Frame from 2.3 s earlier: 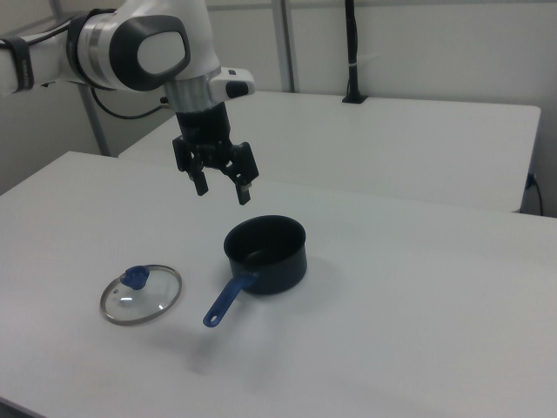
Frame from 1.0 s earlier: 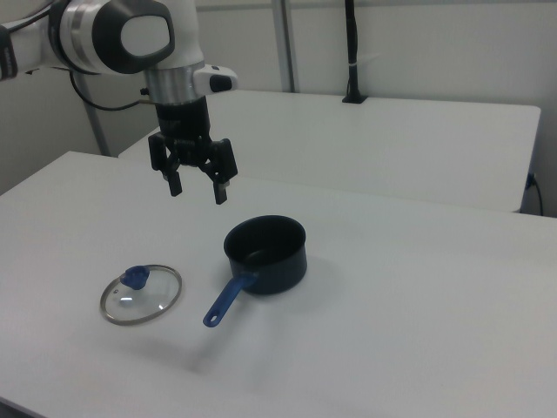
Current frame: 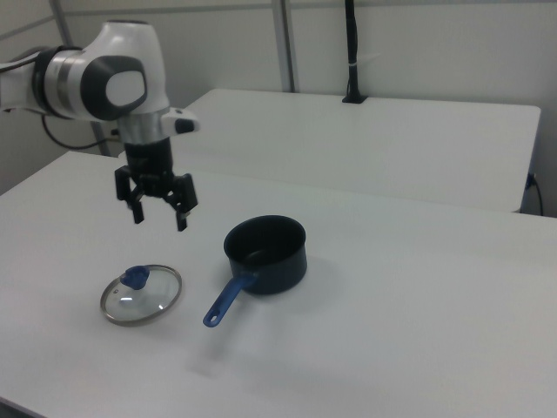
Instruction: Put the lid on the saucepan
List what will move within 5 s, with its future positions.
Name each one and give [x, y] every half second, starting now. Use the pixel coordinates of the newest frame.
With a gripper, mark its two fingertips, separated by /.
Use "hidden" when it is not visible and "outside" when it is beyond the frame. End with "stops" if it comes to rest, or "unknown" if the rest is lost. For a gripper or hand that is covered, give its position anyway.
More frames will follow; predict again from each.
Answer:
glass lid with blue knob: [141, 293] [141, 293] [141, 293] [141, 293] [141, 293] [141, 293] [140, 293] [140, 289] [140, 286] [142, 277] [146, 267]
gripper: [183, 229]/[143, 222] [155, 240]/[116, 236] [156, 253]/[119, 249] [150, 262]/[114, 259] [154, 275]/[119, 274] [152, 277]/[119, 276] [149, 280]/[125, 278] [148, 280]/[127, 279] [149, 276]/[128, 274] [148, 266]/[127, 265] [156, 250]/[135, 248]

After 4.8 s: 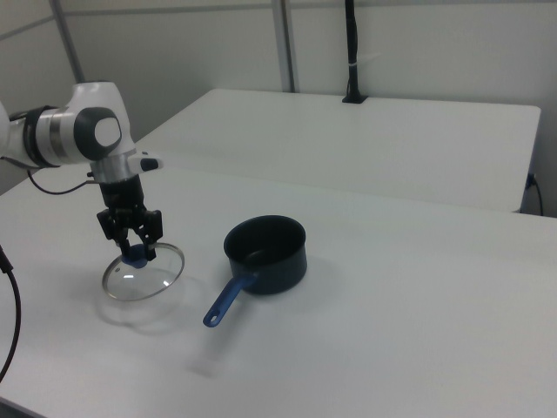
glass lid with blue knob: [144, 271] [149, 264] [154, 257] [159, 250] [176, 241] [193, 232] [211, 228] [231, 230] [248, 230] [257, 230] [262, 232]
gripper: [151, 260]/[130, 258] [158, 247]/[137, 245] [161, 243]/[140, 242] [166, 239]/[145, 237] [180, 228]/[160, 225] [196, 223]/[176, 220] [221, 219]/[201, 215] [241, 220]/[221, 215] [254, 224]/[235, 218] [263, 223]/[243, 217] [269, 221]/[250, 216]

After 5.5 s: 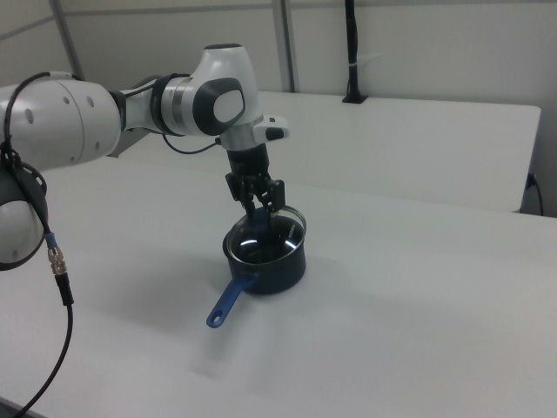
glass lid with blue knob: [266, 234] [266, 234] [266, 234] [264, 233] [261, 232] [257, 234] [254, 236] [253, 236] [256, 235] stops
gripper: [274, 227]/[255, 221] [274, 227]/[255, 221] [274, 227]/[255, 221] [269, 224]/[250, 219] [268, 223]/[249, 218] [263, 225]/[244, 219] [263, 227]/[244, 222] [265, 227]/[246, 221] [268, 227]/[249, 222] [269, 225]/[251, 220] [274, 222]/[245, 213]

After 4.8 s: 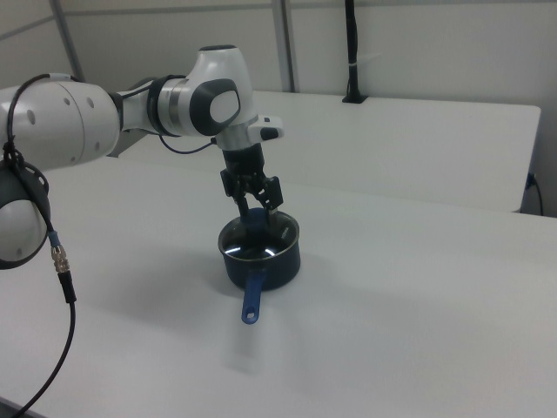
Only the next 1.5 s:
gripper: [272, 224]/[248, 217] [273, 207]/[244, 199] [255, 188]/[222, 182] [229, 194]/[193, 189]

